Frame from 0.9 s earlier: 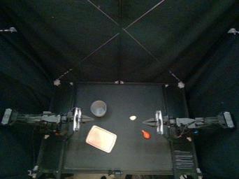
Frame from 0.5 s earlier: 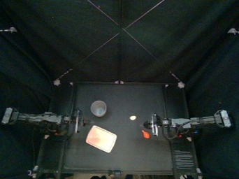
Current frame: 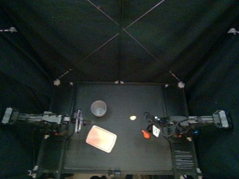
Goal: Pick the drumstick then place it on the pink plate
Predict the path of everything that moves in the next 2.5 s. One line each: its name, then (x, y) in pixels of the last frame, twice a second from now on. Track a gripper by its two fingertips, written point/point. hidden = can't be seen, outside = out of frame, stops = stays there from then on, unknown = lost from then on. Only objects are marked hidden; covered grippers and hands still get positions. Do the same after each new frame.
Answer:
right gripper: (146, 131)/(145, 130) (149, 124)/(150, 122) (146, 129)/(150, 124) (144, 134)/(150, 127) (144, 136)/(150, 130) (143, 137)/(150, 131)

